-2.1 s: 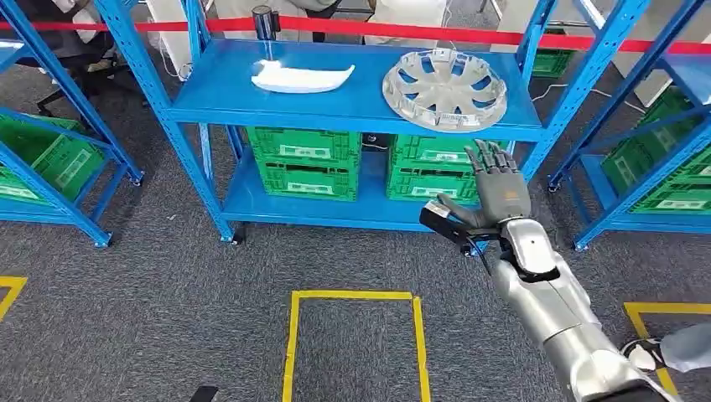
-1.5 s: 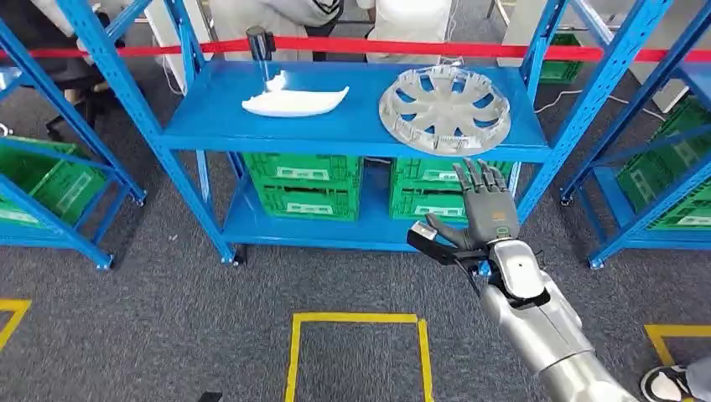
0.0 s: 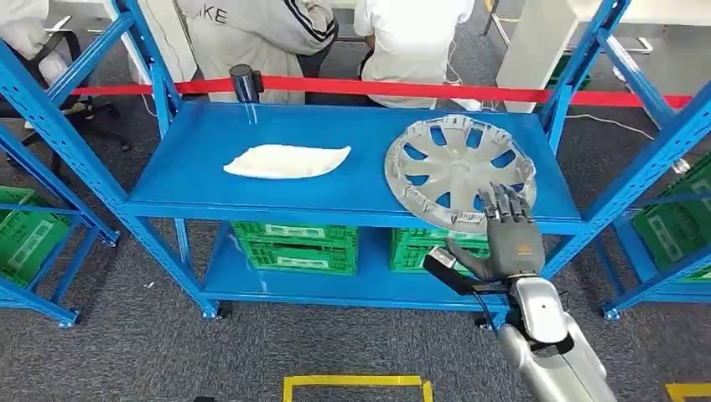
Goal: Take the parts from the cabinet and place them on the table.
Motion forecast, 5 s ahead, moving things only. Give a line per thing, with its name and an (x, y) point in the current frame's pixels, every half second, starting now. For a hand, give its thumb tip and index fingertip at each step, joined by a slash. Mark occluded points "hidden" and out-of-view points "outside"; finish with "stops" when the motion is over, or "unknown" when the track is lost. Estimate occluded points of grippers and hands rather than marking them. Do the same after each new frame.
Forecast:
silver plastic hubcap: (460, 173) (455, 188) (457, 200) (464, 203) (463, 203) (461, 203) (459, 205) (456, 208) (451, 212) (442, 214) (446, 216)
right robot hand: (449, 242)/(481, 191) (460, 253)/(494, 203) (462, 259)/(496, 211) (463, 256)/(497, 209) (468, 246)/(504, 203) (473, 236)/(511, 196) (468, 234)/(500, 191) (458, 234)/(484, 187) (436, 231)/(457, 186) (418, 230)/(437, 184) (397, 220)/(421, 172)

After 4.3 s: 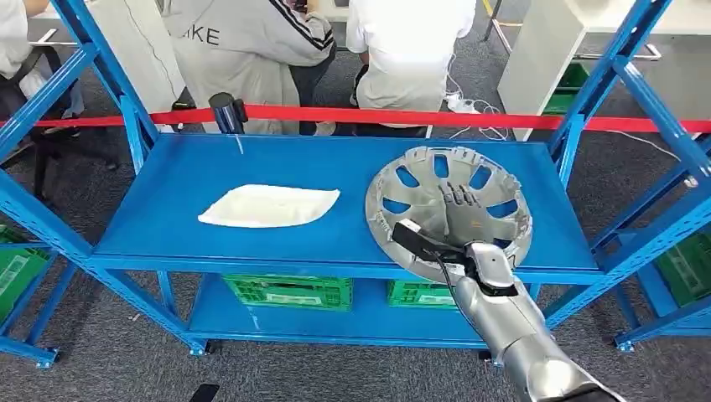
right robot hand: (423, 230)/(441, 185) (407, 227)/(429, 179) (384, 212)/(409, 165) (368, 208)/(392, 161) (369, 235)/(389, 190) (368, 247)/(389, 203) (368, 254)/(394, 210) (381, 267)/(412, 224) (393, 281)/(430, 238) (418, 272)/(457, 232) (443, 263)/(483, 227)

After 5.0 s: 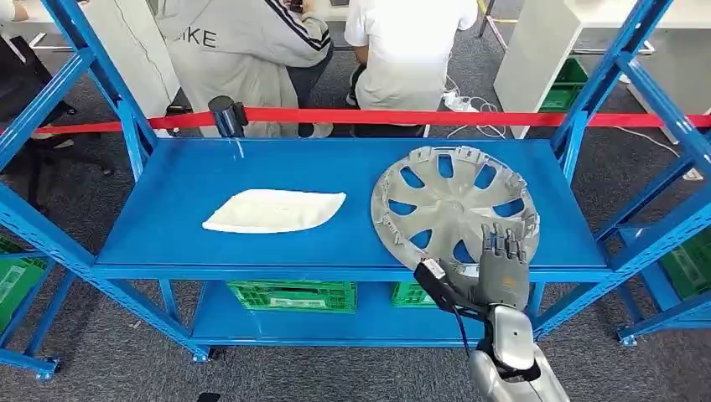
right robot hand: (443, 263)/(483, 227) (447, 252)/(482, 211) (446, 246)/(477, 202) (425, 244)/(458, 190) (405, 220)/(449, 174) (407, 232)/(443, 188) (411, 244)/(443, 199) (416, 255)/(442, 210) (420, 255)/(440, 214) (423, 248)/(437, 213) (427, 240)/(434, 212)

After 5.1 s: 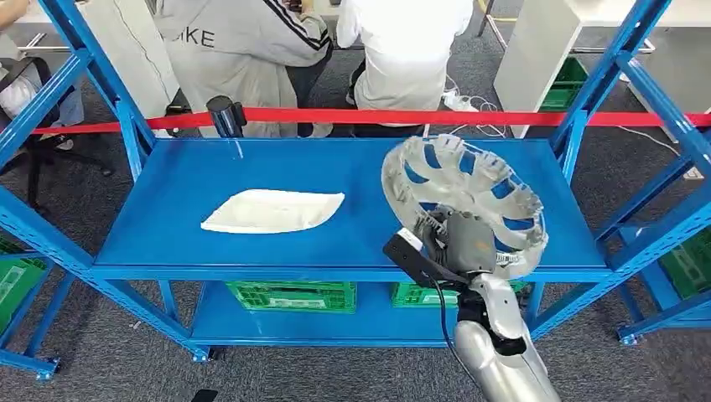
silver plastic hubcap: (464, 208) (448, 177) (431, 147) (420, 123) (428, 126) (422, 134) (428, 139) (437, 151) (432, 148) (418, 138) (411, 133)
right robot hand: (428, 239)/(433, 212) (413, 231)/(419, 207) (399, 224)/(405, 201) (388, 217)/(394, 196) (390, 217)/(395, 196) (383, 222)/(389, 202) (386, 226)/(394, 207) (395, 236)/(403, 218) (391, 232)/(399, 214) (379, 221)/(387, 202) (369, 213)/(376, 193)

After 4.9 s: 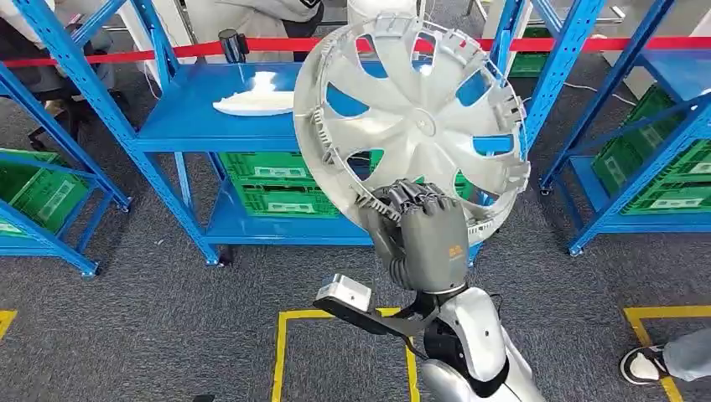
silver plastic hubcap: (411, 132) (409, 137) (414, 140) (416, 140) (418, 140) (420, 142) (423, 147) (432, 157) (439, 162) (433, 160) (433, 159)
right robot hand: (369, 212)/(377, 192) (369, 215)/(375, 197) (371, 219)/(378, 200) (372, 218)/(380, 199) (374, 217)/(381, 198) (378, 219)/(386, 201) (385, 224)/(392, 206) (391, 233)/(399, 215) (395, 238)/(403, 222) (389, 234)/(396, 216) (391, 236)/(397, 218)

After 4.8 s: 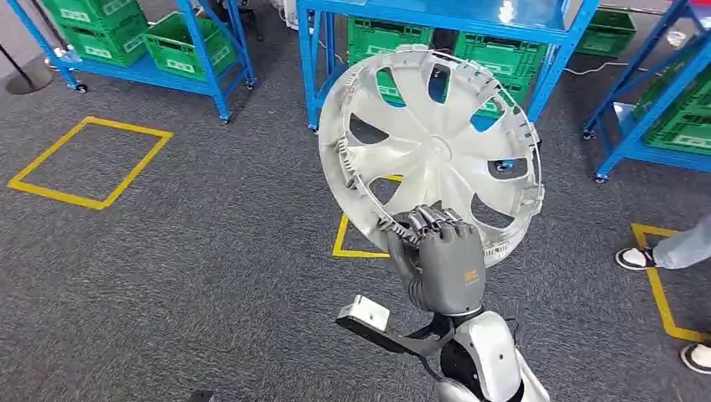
silver plastic hubcap: (431, 158) (436, 160) (442, 163) (448, 164) (445, 164) (442, 164) (444, 165) (448, 166) (450, 169) (454, 168) (413, 142)
right robot hand: (389, 233)/(396, 215) (393, 240)/(400, 223) (397, 245)/(404, 229) (397, 245)/(404, 228) (398, 246)/(405, 229) (398, 247)/(406, 230) (401, 248)/(408, 231) (404, 248)/(410, 231) (407, 250)/(412, 233) (402, 248)/(408, 230) (374, 228)/(379, 210)

